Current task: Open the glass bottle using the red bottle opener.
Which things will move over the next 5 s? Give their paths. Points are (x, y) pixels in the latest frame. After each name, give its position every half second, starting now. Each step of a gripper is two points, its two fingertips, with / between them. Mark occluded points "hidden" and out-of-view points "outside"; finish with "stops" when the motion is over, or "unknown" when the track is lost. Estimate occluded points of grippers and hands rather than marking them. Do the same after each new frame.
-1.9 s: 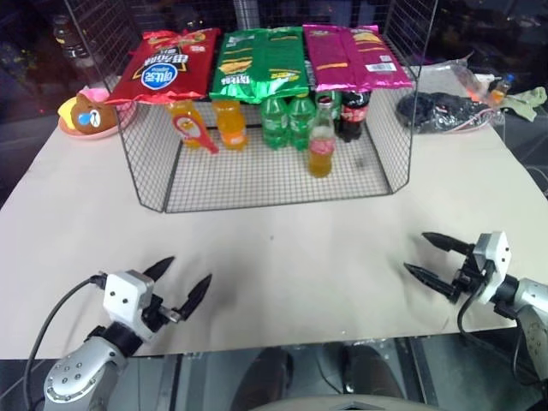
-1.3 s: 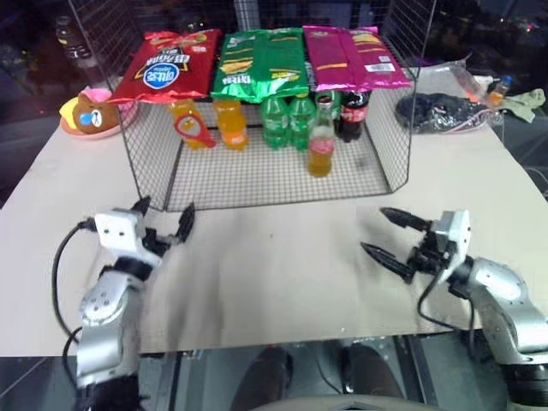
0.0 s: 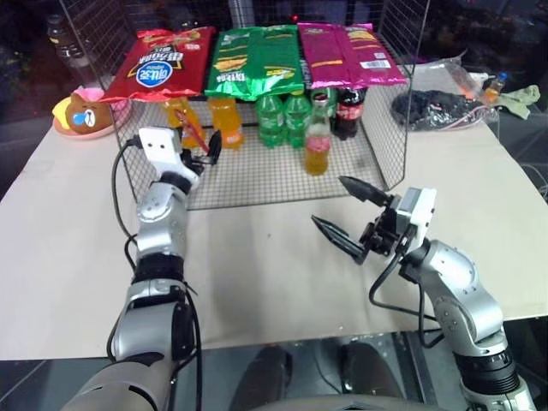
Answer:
red bottle opener: (191, 129) (189, 126) (187, 122) (233, 150) (292, 187) (314, 203) (319, 206) (341, 193) (369, 177) (372, 166) (365, 168)
left gripper: (179, 128)/(218, 130) (182, 124)/(208, 125) (188, 120)/(196, 118) (240, 149)/(246, 150) (303, 188)/(307, 191) (325, 206)/(330, 209) (327, 212)/(331, 215) (312, 175)/(327, 185) (293, 129)/(322, 147) (302, 125)/(334, 142) (309, 121)/(340, 137)
right gripper: (338, 177)/(311, 216) (340, 180)/(313, 217) (342, 182)/(314, 218) (338, 194)/(313, 226) (334, 211)/(312, 236) (319, 215)/(300, 229) (319, 223)/(312, 230) (339, 209)/(332, 215) (366, 191)/(358, 196) (371, 178)/(362, 183) (365, 180)/(356, 185)

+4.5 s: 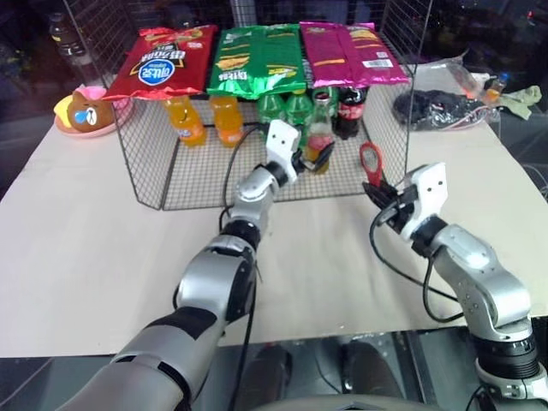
red bottle opener: (372, 166) (365, 168) (366, 169) (371, 165) (381, 154) (390, 143) (386, 143) (381, 145) (379, 146) (376, 144) (368, 143)
glass bottle with amber drink: (319, 137) (319, 137) (322, 138) (315, 146) (293, 167) (271, 188) (268, 199) stops
metal bottle cap: (321, 97) (321, 97) (327, 97) (319, 107) (290, 129) (261, 151) (258, 164) (260, 169) (261, 169) (262, 168) (267, 164)
left gripper: (302, 125)/(334, 142) (309, 121)/(340, 137) (317, 121)/(344, 133) (312, 130)/(337, 140) (290, 151)/(316, 164) (268, 171)/(296, 188) (264, 177)/(294, 198) (260, 173)/(292, 197) (252, 168)/(285, 199) (255, 178)/(287, 202) (259, 175)/(277, 187)
right gripper: (371, 178)/(362, 183) (365, 180)/(356, 185) (365, 181)/(357, 186) (370, 177)/(362, 181) (380, 166)/(371, 170) (389, 155)/(380, 158) (386, 155)/(376, 158) (381, 157)/(371, 160) (379, 158)/(371, 161) (376, 155)/(367, 159) (368, 153)/(360, 158)

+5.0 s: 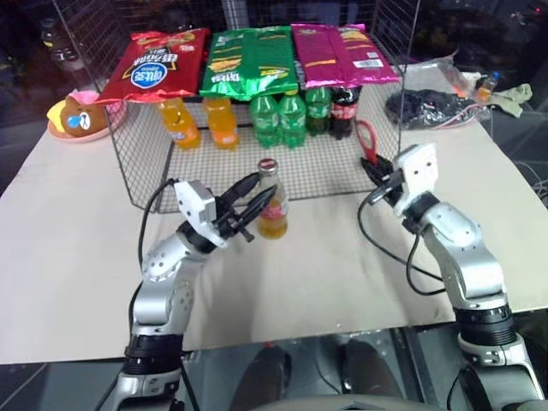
red bottle opener: (368, 143) (293, 171) (282, 168) (281, 166) (281, 164) (281, 162) (279, 156) (291, 132) (304, 130) (320, 161) (335, 192)
metal bottle cap: (267, 164) (266, 165) (266, 165) (266, 165) (267, 165) (267, 164) (268, 160) (257, 175) (250, 190) (247, 217) (244, 243)
left gripper: (259, 175)/(277, 187) (259, 176)/(277, 187) (259, 176)/(277, 187) (259, 176)/(277, 187) (259, 175)/(277, 186) (259, 175)/(277, 186) (259, 175)/(277, 186) (258, 175)/(277, 185) (255, 178)/(275, 190) (236, 190)/(260, 206) (218, 202)/(246, 222)
right gripper: (368, 153)/(360, 158) (304, 170)/(301, 180) (289, 163)/(289, 176) (290, 156)/(292, 171) (291, 149)/(295, 166) (291, 146)/(295, 161) (291, 137)/(295, 152) (305, 116)/(306, 134) (317, 119)/(317, 138) (329, 158)/(325, 172) (341, 197)/(334, 205)

